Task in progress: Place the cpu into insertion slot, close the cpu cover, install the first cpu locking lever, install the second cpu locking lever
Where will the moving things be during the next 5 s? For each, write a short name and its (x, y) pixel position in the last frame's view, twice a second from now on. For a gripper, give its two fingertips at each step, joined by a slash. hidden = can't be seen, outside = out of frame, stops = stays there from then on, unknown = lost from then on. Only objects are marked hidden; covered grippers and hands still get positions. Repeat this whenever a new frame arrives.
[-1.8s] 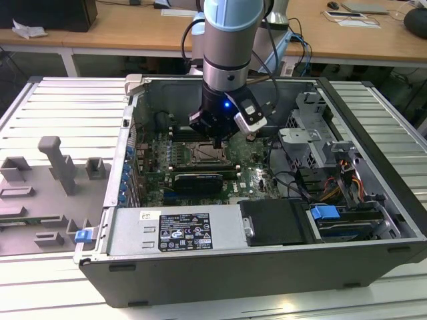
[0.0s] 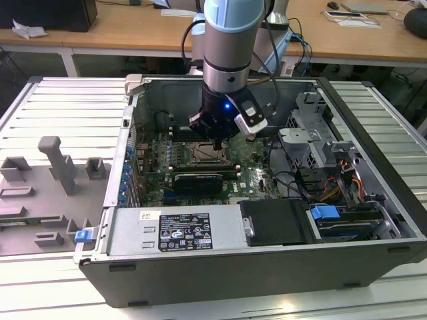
gripper: (219, 157)/(219, 157) (219, 157)/(219, 157) (220, 159)/(219, 159) (220, 163)/(220, 163) (221, 166)/(220, 166) (217, 166)/(216, 166) (209, 167)/(209, 167) (203, 167)/(203, 167) (201, 169)/(201, 169) (199, 170)/(198, 170) (198, 171)/(197, 171)

